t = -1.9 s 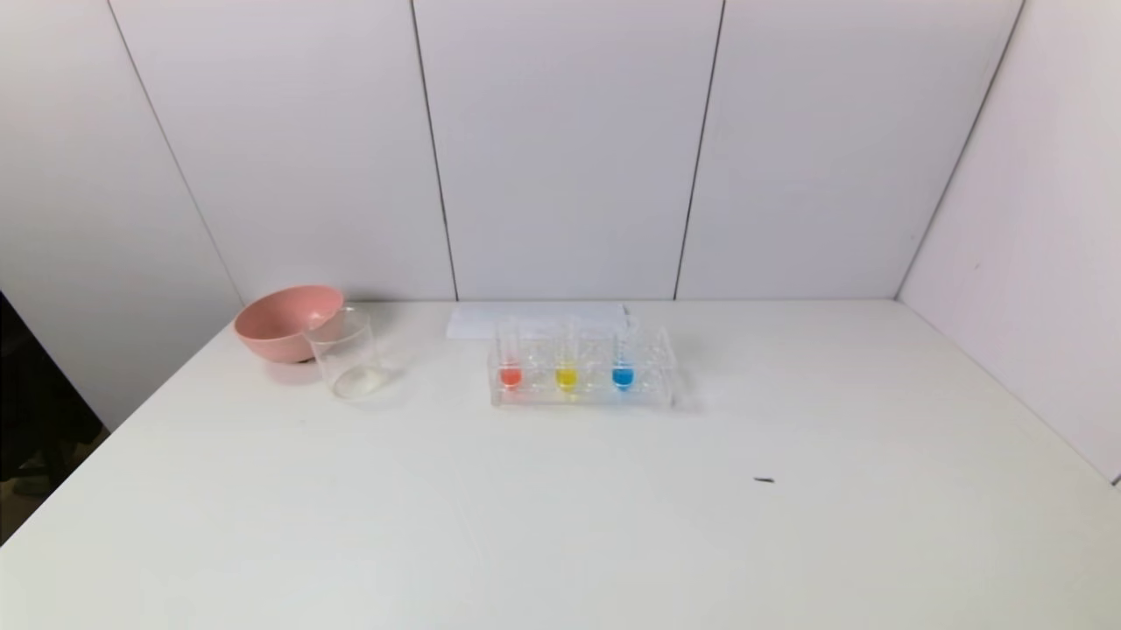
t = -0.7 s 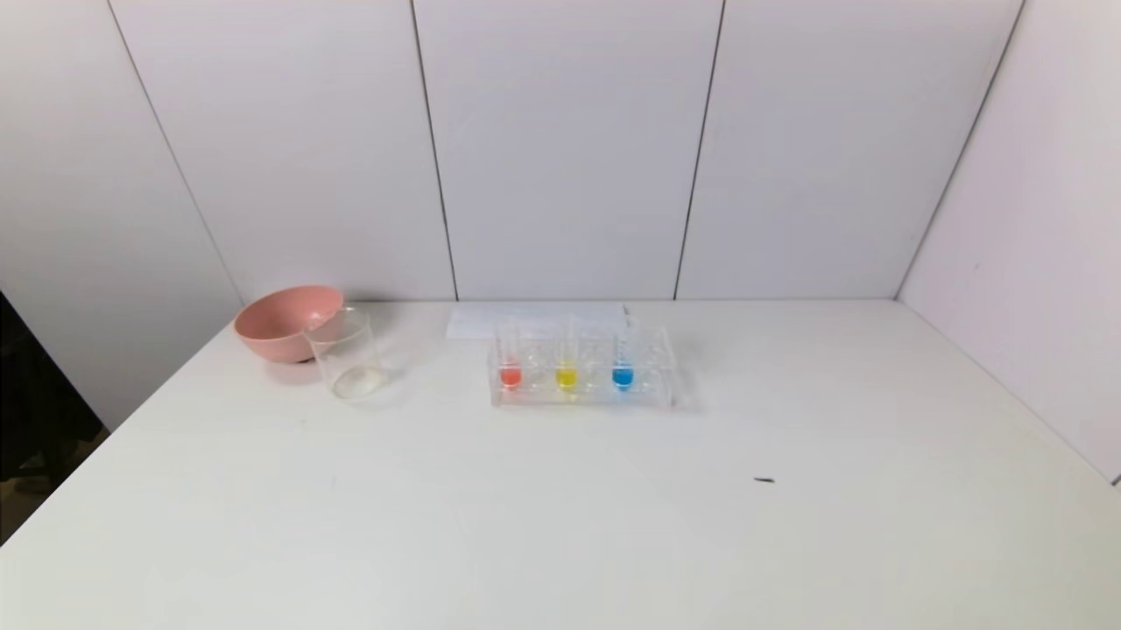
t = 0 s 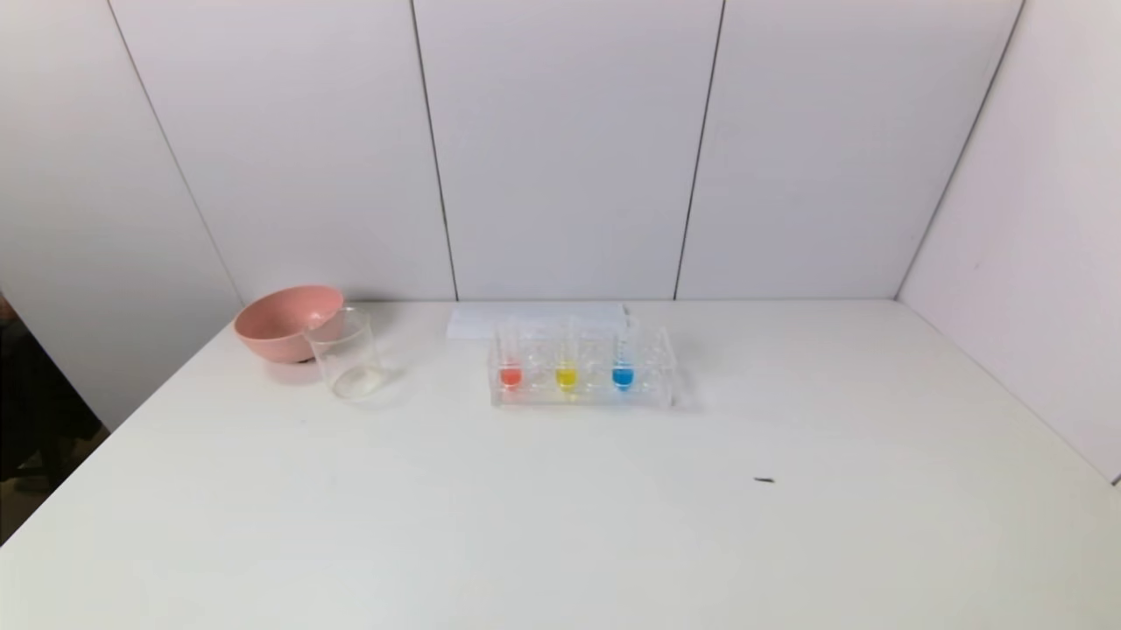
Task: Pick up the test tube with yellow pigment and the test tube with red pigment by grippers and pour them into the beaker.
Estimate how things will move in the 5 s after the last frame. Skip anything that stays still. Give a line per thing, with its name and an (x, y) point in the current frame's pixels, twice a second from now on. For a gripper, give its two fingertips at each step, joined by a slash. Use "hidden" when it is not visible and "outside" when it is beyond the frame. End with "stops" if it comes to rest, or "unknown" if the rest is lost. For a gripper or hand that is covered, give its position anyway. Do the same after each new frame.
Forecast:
robot's left gripper: outside outside outside outside outside outside outside outside/(23, 461) (71, 325)/(179, 344) (198, 299)/(289, 316) (294, 301)/(372, 319)

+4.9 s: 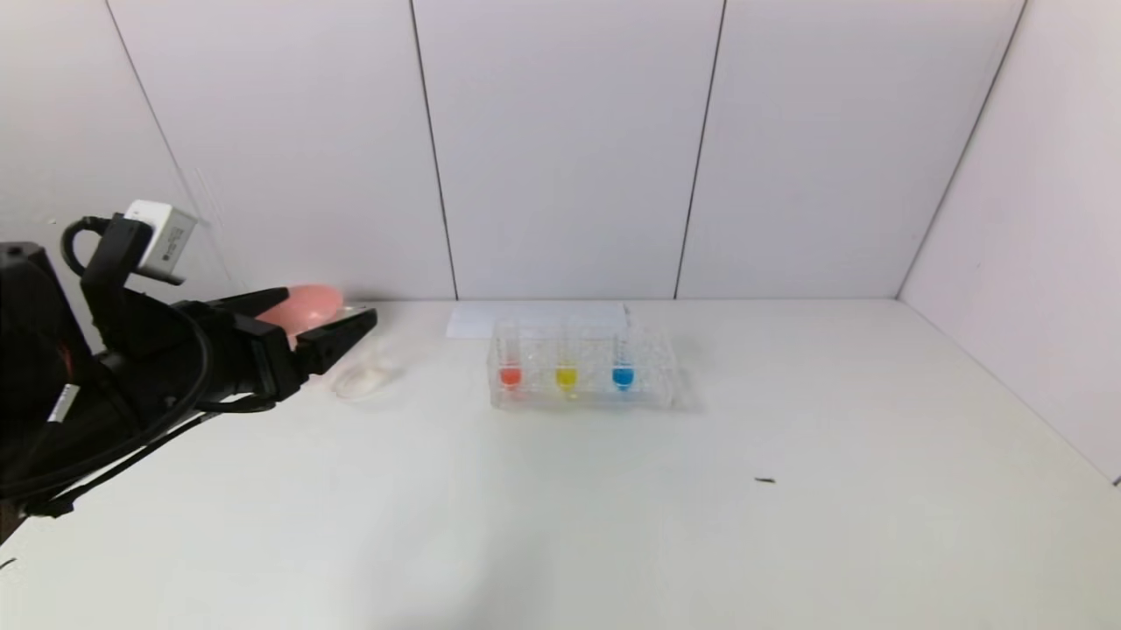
robot's left gripper: (283, 299)/(363, 317) (346, 310)/(422, 326) (400, 321)/(472, 337) (433, 333)/(503, 349) (454, 338)/(523, 352) (465, 336)/(535, 351) (473, 336)/(542, 350) (474, 337)/(543, 351) (490, 339)/(526, 346) (500, 342)/(516, 345) (500, 333)/(516, 337)

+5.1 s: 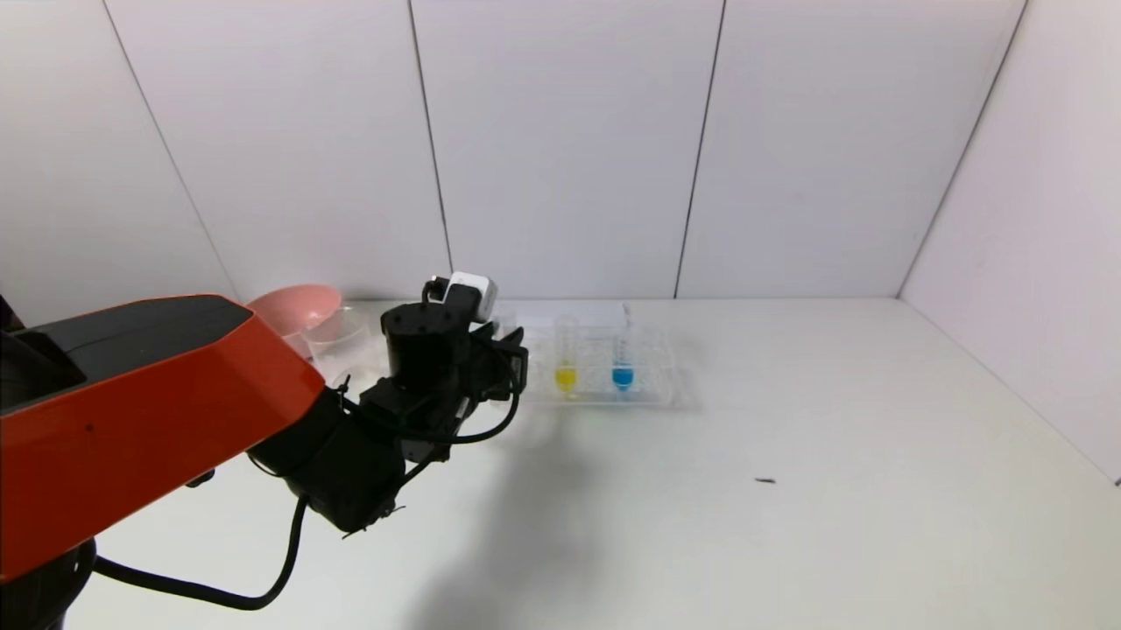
test tube with red pigment: (508, 345) (505, 325) (491, 309) (441, 299) (375, 293) (320, 282) (292, 273) (277, 274) (262, 279) (248, 283) (248, 285)
robot's left gripper: (499, 330)/(515, 333) (500, 308)/(516, 312) (490, 288)/(508, 292) (439, 282)/(457, 286) (365, 284)/(384, 287) (305, 264)/(325, 266) (278, 255)/(298, 257) (266, 257)/(286, 258) (248, 262)/(267, 262) (236, 268)/(255, 268) (238, 272)/(257, 272)

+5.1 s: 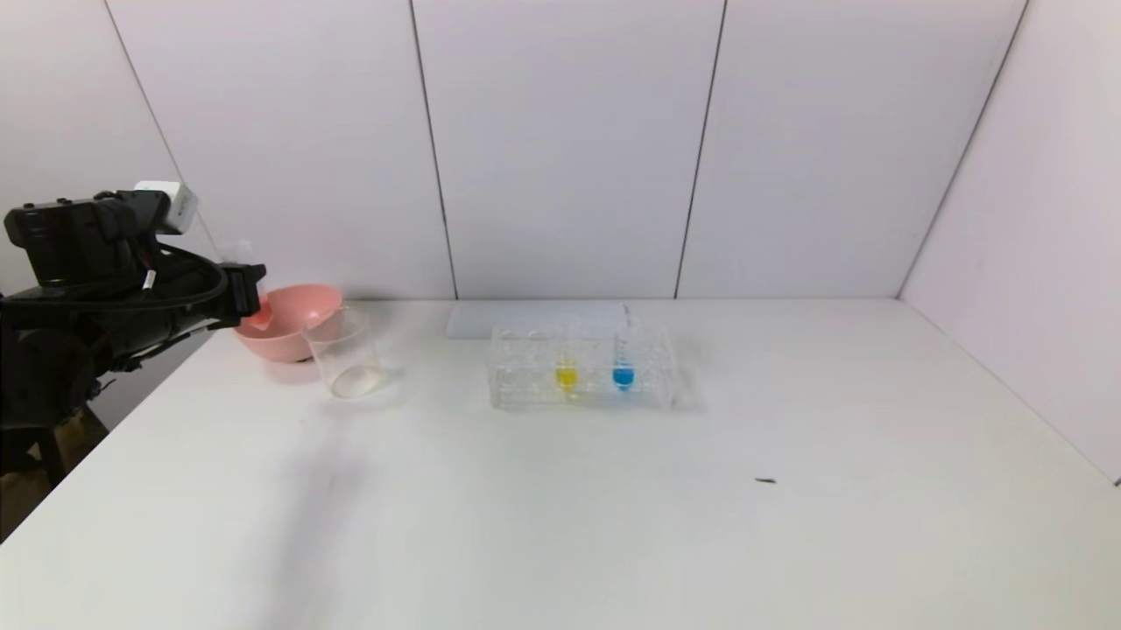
test tube with red pigment: (249, 285) (253, 280) (259, 281) (259, 281) (257, 292) (254, 299) (246, 302) (238, 304) (231, 306) stops
robot's left gripper: (238, 272)/(256, 272) (242, 266)/(261, 266) (252, 273)/(269, 274) (250, 266)/(267, 268) (255, 277)/(271, 282) (254, 282)/(269, 289) (248, 290)/(260, 300) (243, 297)/(254, 308) (239, 292)/(248, 305) stops

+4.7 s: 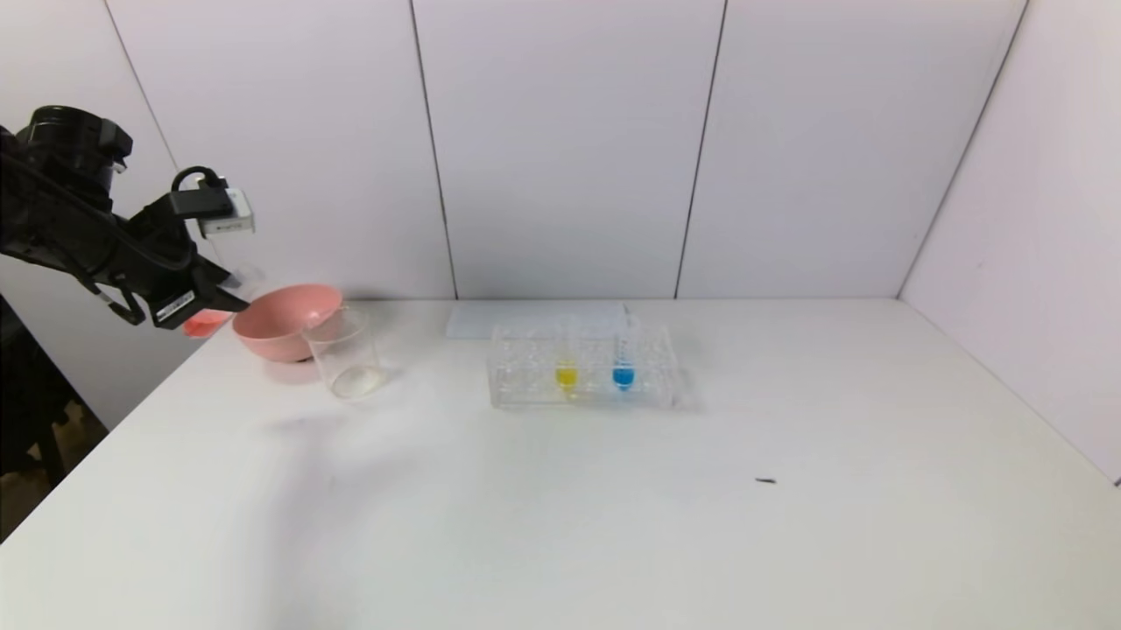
test tube with red pigment: (224, 301) (226, 303) (231, 304) (244, 304) (256, 304) stops
robot's left gripper: (236, 288)/(242, 302) (238, 287)/(242, 302) (246, 291)/(249, 306) (261, 289)/(263, 305) (271, 291)/(273, 306) (278, 294)/(279, 309) (281, 294)/(281, 309) (277, 297)/(277, 312) stops

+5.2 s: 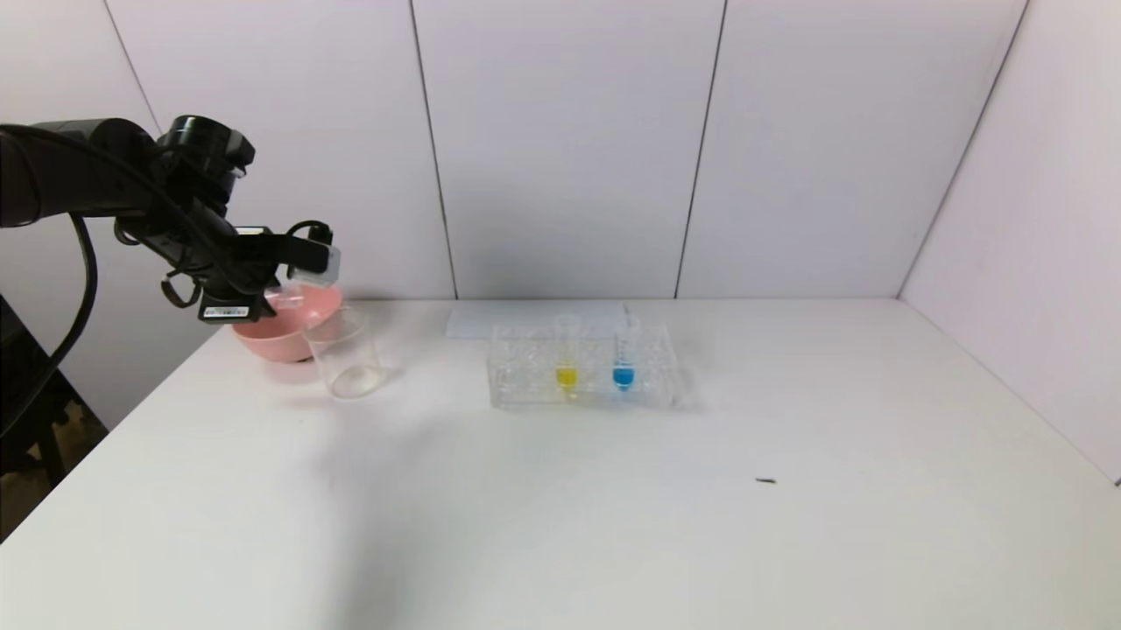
robot's left gripper: (274, 294)/(271, 310) (278, 295)/(276, 310) (285, 297)/(282, 313) (286, 297)/(283, 313) (284, 297)/(280, 313) (283, 297)/(279, 312) (283, 296)/(278, 312) (280, 295)/(275, 311) (280, 295)/(275, 311) (272, 290)/(268, 306) (252, 283)/(250, 299)

